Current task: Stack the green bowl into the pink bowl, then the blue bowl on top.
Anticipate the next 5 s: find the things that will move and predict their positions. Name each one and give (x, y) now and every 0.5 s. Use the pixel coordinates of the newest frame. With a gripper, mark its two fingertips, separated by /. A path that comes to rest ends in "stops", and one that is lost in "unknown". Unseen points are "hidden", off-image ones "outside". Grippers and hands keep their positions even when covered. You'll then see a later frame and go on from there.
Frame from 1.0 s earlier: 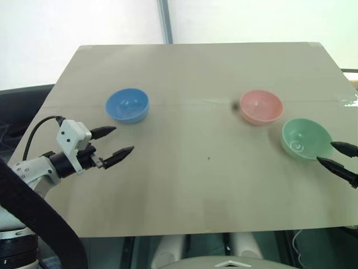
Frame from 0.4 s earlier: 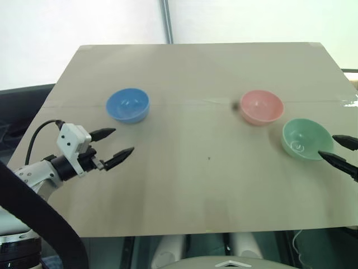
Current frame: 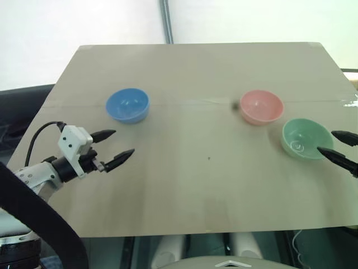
pink bowl: (261, 107) (261, 107) (261, 107) (261, 107) (257, 108) (214, 140) (211, 140) (210, 143) stops
green bowl: (307, 139) (307, 139) (307, 139) (307, 139) (307, 139) (307, 139) (307, 139) (307, 139) (306, 137) (274, 134) (242, 132)
left gripper: (116, 131)/(135, 149) (124, 128)/(140, 149) (130, 128)/(144, 151) (134, 126)/(148, 150) (136, 123)/(150, 148) (139, 123)/(153, 147) (145, 124)/(156, 148) (152, 125)/(160, 152) (162, 128)/(166, 157) (164, 129)/(168, 158) (167, 129)/(170, 159)
right gripper: (331, 132)/(317, 147) (304, 120)/(293, 138) (262, 110)/(255, 129) (256, 116)/(249, 130) (250, 119)/(245, 126) (214, 157)/(213, 165) (237, 150)/(232, 160) (268, 142)/(260, 155) (294, 138)/(284, 154) (266, 142)/(259, 155) (239, 147)/(235, 157)

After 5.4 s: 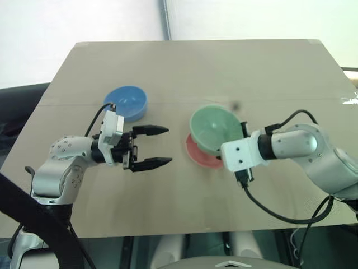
green bowl: (216, 130) (213, 138) (212, 142) (212, 142) (212, 142) (212, 142) (211, 142) (208, 140) (203, 138) (205, 139) (206, 139)
blue bowl: (123, 104) (125, 104) (127, 104) (128, 104) (129, 105) (128, 98) (183, 79) (204, 125) (201, 130) (203, 133) (205, 137)
left gripper: (169, 130)/(172, 159) (166, 129)/(171, 157) (162, 128)/(169, 155) (131, 113)/(145, 132) (127, 109)/(138, 125) (134, 110)/(142, 116) (181, 97)/(189, 107) (194, 142)/(196, 152) (190, 142)/(190, 150) (182, 121)/(181, 139) (173, 100)/(173, 128)
right gripper: (217, 150)/(216, 157) (239, 141)/(235, 153) (269, 123)/(261, 142) (282, 126)/(275, 150) (284, 129)/(277, 154) (284, 129)/(277, 153) (283, 128)/(275, 153) (284, 128)/(277, 153) (287, 127)/(280, 152) (286, 128)/(279, 154) (285, 129)/(279, 155)

